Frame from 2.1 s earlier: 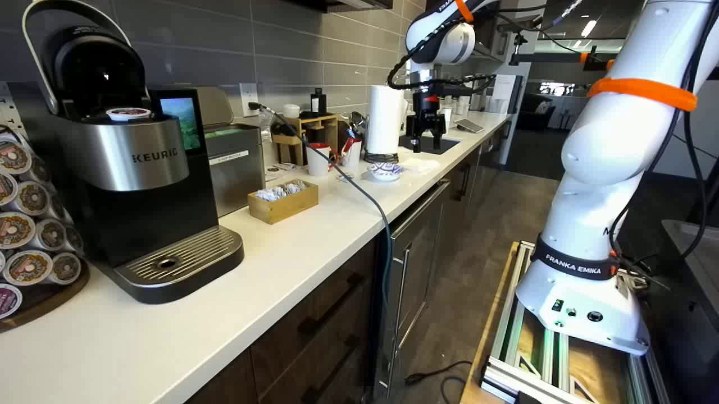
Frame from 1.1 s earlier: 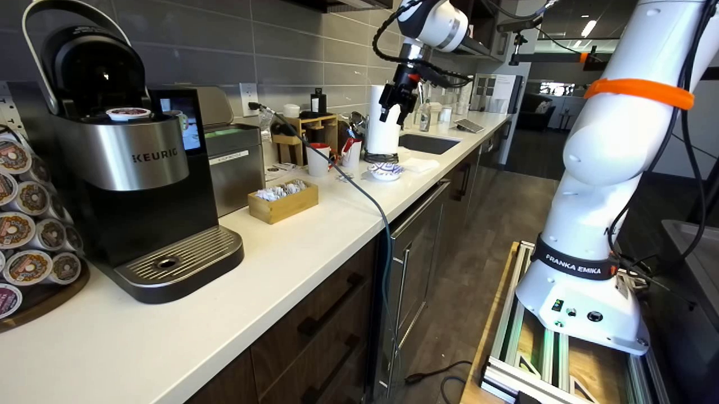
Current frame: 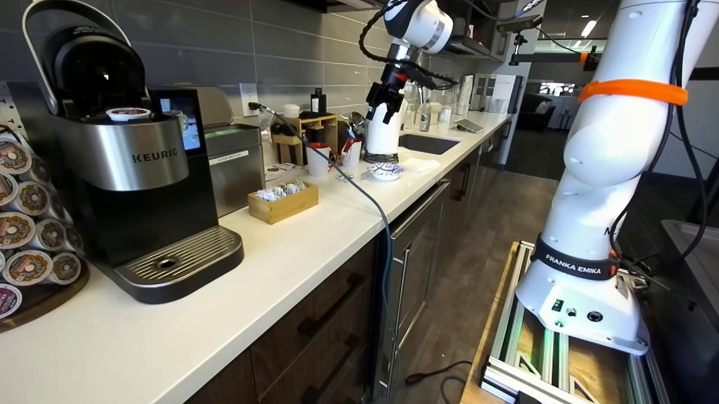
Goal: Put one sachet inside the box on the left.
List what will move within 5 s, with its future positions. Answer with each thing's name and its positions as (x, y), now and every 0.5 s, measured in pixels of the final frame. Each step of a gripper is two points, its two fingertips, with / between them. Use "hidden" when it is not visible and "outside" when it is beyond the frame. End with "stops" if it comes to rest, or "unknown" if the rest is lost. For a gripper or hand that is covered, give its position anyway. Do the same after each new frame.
small white sachet: (347, 176) (347, 176) (347, 176) (347, 176) (347, 176) (347, 176) (347, 176) (347, 176) (348, 175) (352, 157) (366, 145)
gripper: (385, 124)/(370, 120) (360, 129)/(346, 131) (355, 144)/(345, 153) (355, 144)/(345, 153) (357, 160)/(347, 170) (354, 166)/(343, 176) (355, 172)/(344, 182) (352, 176)/(346, 181) (350, 176)/(349, 176) (354, 158)/(354, 158) (369, 149)/(369, 149)

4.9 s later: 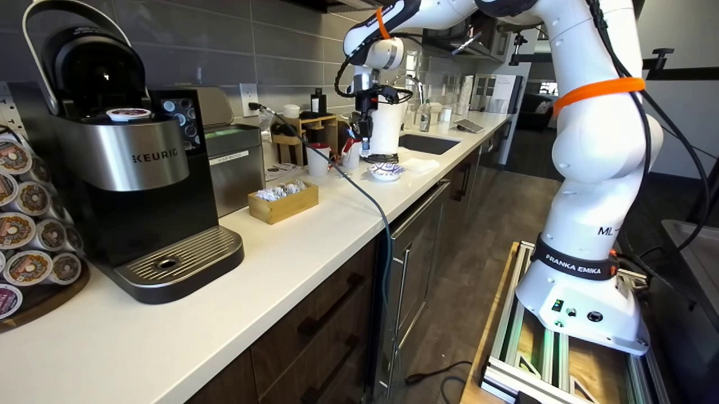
small white sachet: (365, 146) (368, 143) (366, 146) (353, 152) (332, 157) (320, 161) (301, 165) (289, 177) (289, 186) stops
gripper: (367, 150)/(367, 150) (371, 143)/(371, 142) (369, 144)/(369, 144) (357, 150)/(357, 150) (334, 155)/(334, 154) (327, 156)/(326, 156) (301, 162)/(301, 162) (289, 173)/(289, 173) (292, 183)/(291, 183) (293, 188)/(292, 187) (298, 188)/(283, 185)

